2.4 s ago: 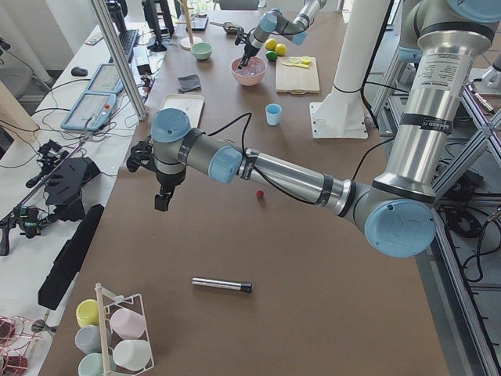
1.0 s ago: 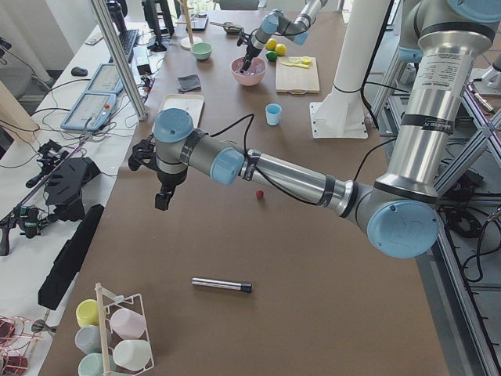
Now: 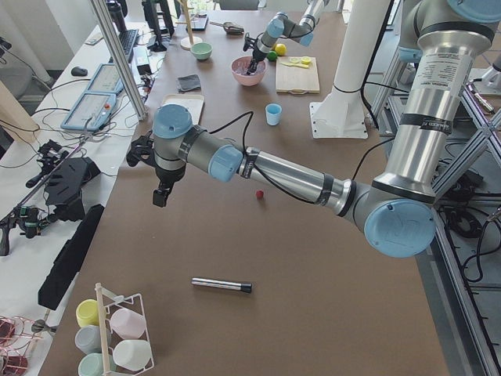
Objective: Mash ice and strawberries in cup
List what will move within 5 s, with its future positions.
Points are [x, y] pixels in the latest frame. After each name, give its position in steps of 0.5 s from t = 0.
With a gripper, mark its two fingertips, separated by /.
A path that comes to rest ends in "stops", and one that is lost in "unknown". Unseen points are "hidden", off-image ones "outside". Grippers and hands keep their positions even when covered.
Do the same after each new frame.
clear ice cube: [248, 74] [246, 68] [242, 64] [243, 68] [250, 78] [255, 85] [259, 92] [264, 98] [266, 100] [269, 102] hidden
robot's right gripper: [247, 75]/[247, 71] [246, 71]/[246, 68] [241, 63]/[241, 61] [240, 67]/[240, 65] [252, 82]/[251, 80] [259, 92]/[258, 89] [262, 97]/[260, 94] [265, 100]/[263, 97] [269, 103]/[267, 100] stops

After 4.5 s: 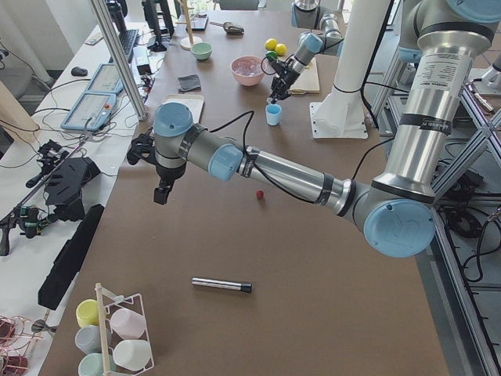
robot's left gripper: [163, 201]/[176, 178] [163, 203]/[175, 179] [163, 202]/[175, 178] [164, 194]/[176, 171] [161, 179]/[173, 155] [168, 164]/[180, 143] [188, 156]/[201, 138] [211, 169]/[222, 151] [229, 181]/[239, 164] [239, 192]/[250, 176] [246, 195]/[258, 180]
robot's right gripper: [271, 104]/[269, 101] [271, 106]/[268, 101] [272, 106]/[264, 96] [259, 99]/[252, 88] [236, 76]/[230, 67] [219, 47]/[216, 40] [216, 26]/[216, 20] [218, 19]/[219, 12] stops

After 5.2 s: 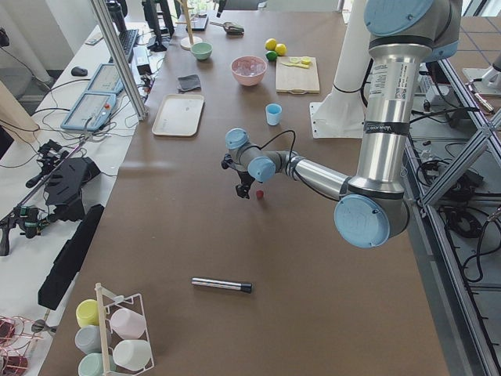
red strawberry: [260, 194] [260, 194] [260, 194] [260, 194] [259, 193] [259, 191] [252, 178] [243, 159] [234, 139] hidden hidden
robot's left gripper: [248, 197]/[260, 183] [253, 199]/[263, 187] [253, 197]/[264, 186] [254, 198]/[264, 187] [254, 199]/[263, 189] [256, 197]/[260, 192] [252, 186]/[257, 181] [236, 161]/[241, 156] [229, 142]/[234, 138] [229, 124]/[234, 121] [243, 112]/[248, 108]
robot's right gripper: [218, 17]/[220, 9] [218, 17]/[220, 9] [217, 18]/[220, 10] [217, 18]/[219, 10] [217, 18]/[219, 10] [217, 18]/[219, 10] [220, 18]/[222, 11] [222, 20]/[224, 13] [223, 23]/[225, 15] [225, 26]/[226, 19] [226, 27]/[227, 20]

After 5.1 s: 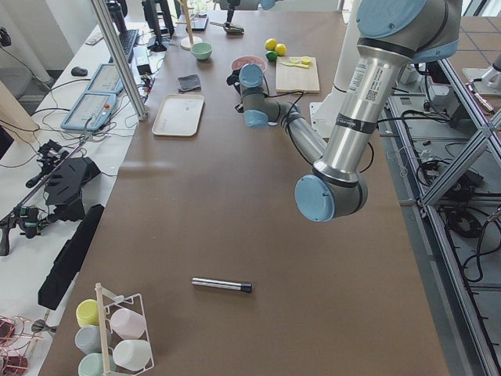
robot's left gripper: [246, 111]/[251, 107] [264, 107]/[269, 103] [271, 104]/[276, 101] [269, 105]/[274, 101] [268, 105]/[273, 102] [261, 106]/[273, 97] [233, 114]/[248, 103] [202, 154]/[214, 136] [191, 215]/[198, 189] [185, 270]/[193, 242] [179, 277]/[186, 250]
robot's right gripper: [227, 27]/[228, 20] [226, 27]/[227, 19] [226, 26]/[227, 18] [227, 26]/[228, 18] [227, 26]/[228, 18] [227, 26]/[228, 18] [227, 26]/[228, 18] [229, 34]/[229, 27] [230, 32]/[227, 24] [226, 18]/[223, 10] [225, 14]/[222, 6]

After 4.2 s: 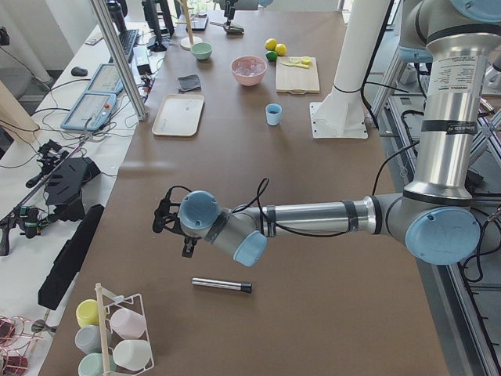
robot's left gripper: [189, 246]/[196, 219] [182, 277]/[189, 249] [179, 280]/[186, 254] [184, 287]/[193, 263] [188, 289]/[197, 266] [189, 289]/[199, 265] [191, 289]/[200, 266] [192, 289]/[201, 267] [195, 289]/[203, 269] stops
robot's right gripper: [228, 26]/[225, 18] [225, 15]/[223, 7] [225, 15]/[222, 7] [223, 14]/[221, 5] stops

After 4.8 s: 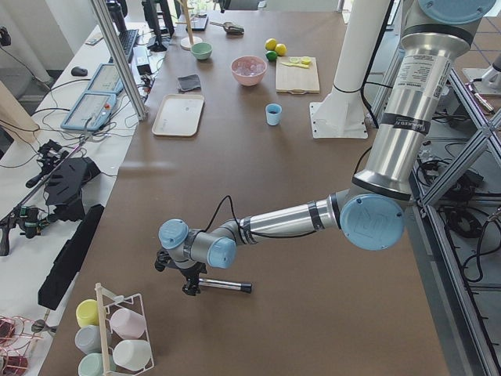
steel muddler with black tip: [222, 285] [222, 284] [222, 284] [222, 283] [206, 262] [187, 239] [176, 184] [185, 144] [213, 121] [241, 99] [258, 85]
robot's left gripper: [198, 291]/[205, 273] [200, 288]/[206, 270] [202, 287]/[207, 272] [203, 286]/[206, 275] [193, 278]/[195, 271] [165, 241]/[168, 233] [145, 184]/[149, 177] [159, 121]/[164, 116] [186, 87]/[192, 83] [224, 73]/[229, 70] [246, 65]/[251, 61]
robot's right gripper: [222, 13]/[219, 3] [222, 13]/[219, 2] [221, 13]/[219, 2] [222, 13]/[219, 3] [222, 15]/[220, 4] [222, 15]/[220, 5] [224, 14]/[221, 3] [223, 8]/outside [223, 6]/outside [223, 3]/outside [223, 1]/outside

